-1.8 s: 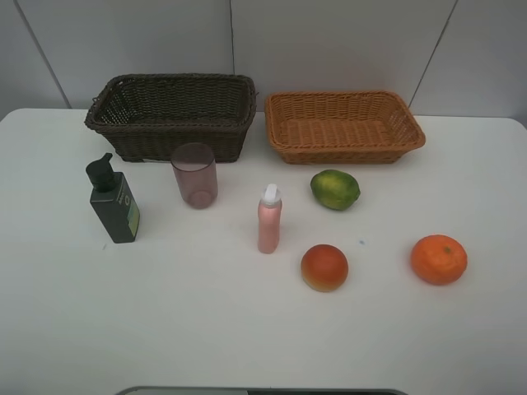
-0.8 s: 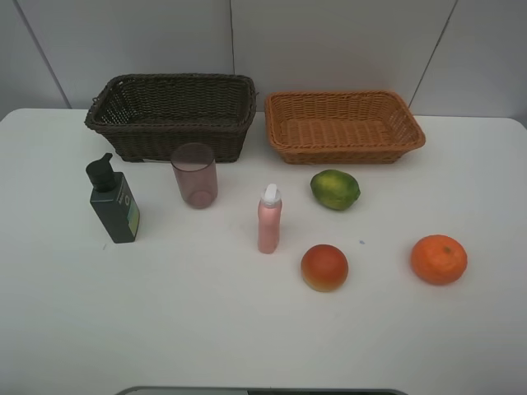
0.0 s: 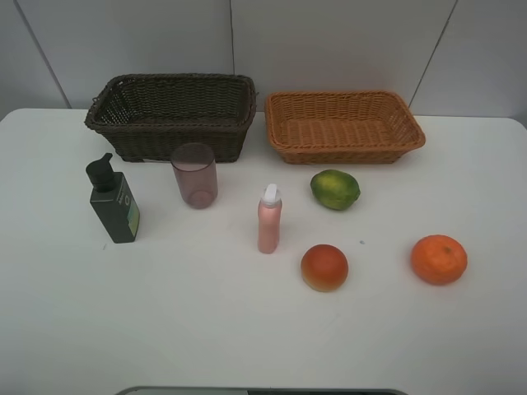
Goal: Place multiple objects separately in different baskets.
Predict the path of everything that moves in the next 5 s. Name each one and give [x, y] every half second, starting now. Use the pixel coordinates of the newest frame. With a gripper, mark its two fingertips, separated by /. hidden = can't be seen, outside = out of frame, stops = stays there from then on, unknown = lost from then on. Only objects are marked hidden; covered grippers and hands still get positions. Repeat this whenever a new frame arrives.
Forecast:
red-orange peach: [324, 267] [324, 267] [324, 267] [324, 267] [324, 267] [324, 267] [324, 267] [324, 268] [326, 268] [330, 244] [343, 182]
right gripper: outside outside [390, 183]/[436, 179] [347, 219]/[408, 211] [289, 256]/[360, 256] [284, 267]/[355, 271] [285, 271]/[354, 275] [294, 273]/[349, 276] [301, 272]/[348, 273] [306, 251]/[353, 245] [319, 191]/[367, 178]

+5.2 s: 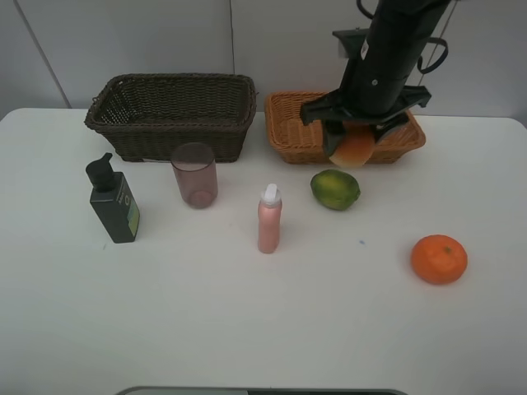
red-orange peach: [352, 146] [344, 137] [336, 129] stops
green lime: [335, 189] [335, 189] [335, 189] [335, 189] [335, 189] [335, 189] [335, 190] [333, 190] [333, 190] [333, 186] [333, 171]
right gripper: [330, 154]/[376, 142] [324, 144]/[366, 134] [318, 133]/[355, 127] [322, 148]/[353, 138] [329, 171]/[354, 155] [336, 194]/[355, 172] [331, 212]/[349, 181] [327, 222]/[345, 183] [325, 223]/[342, 183] [327, 211]/[342, 178] [327, 196]/[344, 161]

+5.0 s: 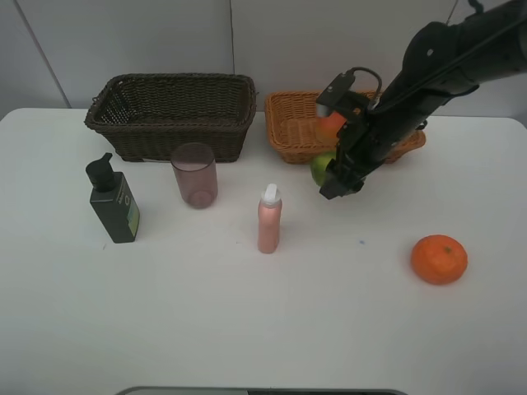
green lime: [333, 170] [371, 128] [396, 98] [383, 109] [370, 118] stops
right gripper: [327, 195]/[344, 160] [345, 139]/[391, 120] [375, 105]/[414, 104] [365, 114]/[402, 114] [357, 114]/[403, 118] [382, 116]/[435, 116] [418, 153]/[484, 150] [434, 198]/[506, 194] [423, 224]/[491, 219] [408, 252]/[472, 251] [404, 264]/[467, 262]

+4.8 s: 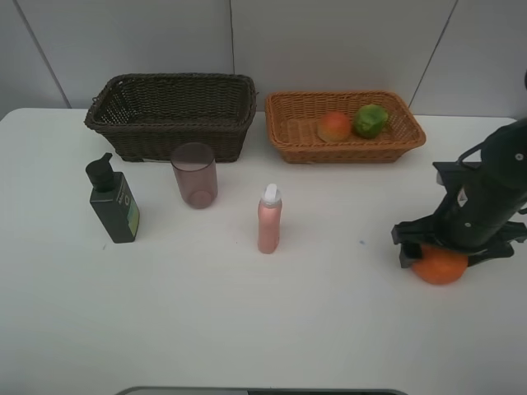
orange: [438, 259] [433, 259] [434, 258] [419, 234] [382, 181] [345, 128] [314, 102] [299, 116] [296, 126] stops
right gripper: [405, 266]/[469, 264] [404, 261]/[463, 259] [405, 259]/[463, 258] [390, 236]/[447, 233] [355, 184]/[408, 180] [320, 132]/[370, 126] [291, 105]/[337, 99] [280, 112]/[325, 107] [287, 110]/[339, 105] [346, 104]/[402, 98] [466, 111]/[518, 106]

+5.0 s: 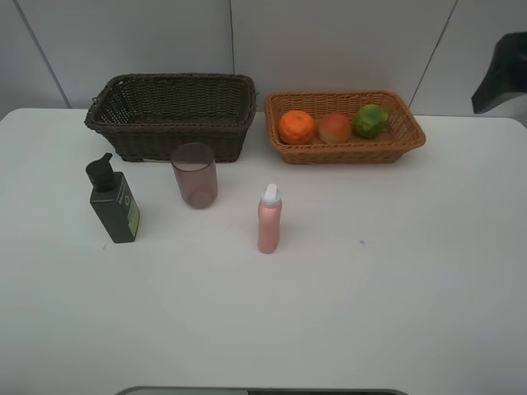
left gripper: outside outside outside outside outside outside outside outside outside [18, 157]/[72, 154] [59, 172]/[116, 170]

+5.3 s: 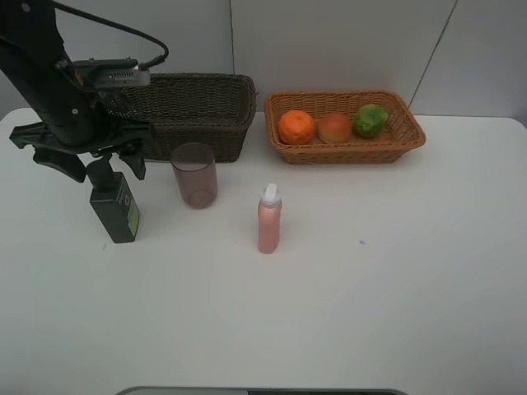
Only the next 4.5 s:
dark green pump bottle: [114, 201] [114, 201] [116, 202] [117, 202] [112, 153] [118, 101] [136, 74] [139, 95] [137, 100] [137, 100]
left gripper: [82, 181]/[141, 179] [92, 196]/[149, 196] [101, 199]/[141, 200] [105, 198]/[134, 200] [98, 147]/[129, 151] [104, 95]/[135, 99] [124, 68]/[150, 72] [127, 89]/[151, 92] [121, 94]/[154, 97] [120, 82]/[164, 84]

